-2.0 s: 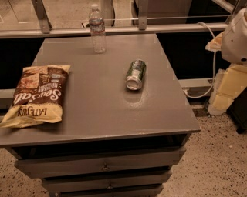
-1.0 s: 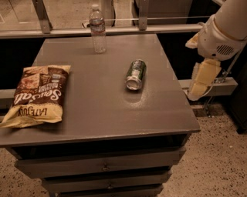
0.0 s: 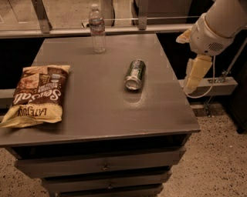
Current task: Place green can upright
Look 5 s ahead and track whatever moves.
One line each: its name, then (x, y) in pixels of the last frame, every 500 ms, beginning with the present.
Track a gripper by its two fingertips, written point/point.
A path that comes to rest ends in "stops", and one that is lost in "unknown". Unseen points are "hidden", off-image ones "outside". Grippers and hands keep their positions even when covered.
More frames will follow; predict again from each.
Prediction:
green can: (135, 75) (135, 75) (135, 75) (135, 75) (135, 75) (135, 75) (135, 75) (134, 75) (133, 73) (135, 57) (135, 54)
robot gripper: (176, 40)/(187, 92) (160, 28)/(176, 77) (145, 29)/(168, 73) (133, 37)/(163, 73) (126, 47)/(162, 75) (122, 52)/(163, 75) (118, 57)/(162, 75) (124, 66)/(148, 76) (125, 67)/(145, 75) (127, 50)/(146, 62) (127, 46)/(146, 59)

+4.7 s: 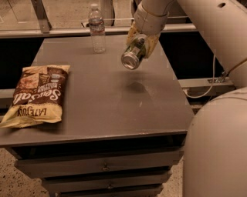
green can: (135, 52) (135, 55) (133, 54) (131, 53) (132, 53) (133, 53) (137, 55) (140, 56) (137, 56) (138, 60) (139, 65)
robot gripper: (128, 45)/(146, 57) (127, 47)/(146, 60) (123, 44)/(144, 56) (119, 41)/(141, 51) (119, 41)/(140, 49) (120, 43)/(140, 48) (125, 46)/(138, 48) (128, 50)/(136, 46) (125, 49)/(134, 45) (129, 55)/(137, 47) (132, 61)/(140, 50)

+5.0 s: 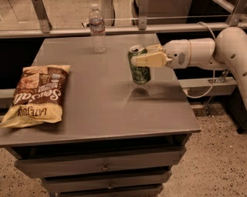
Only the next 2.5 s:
green can: (139, 65) (140, 68) (141, 70) (142, 73) stops
robot gripper: (132, 61)/(140, 50) (134, 66)/(143, 55) (136, 68)/(144, 58) (137, 71)/(145, 60) (145, 78)/(149, 58) (152, 83)/(151, 56)

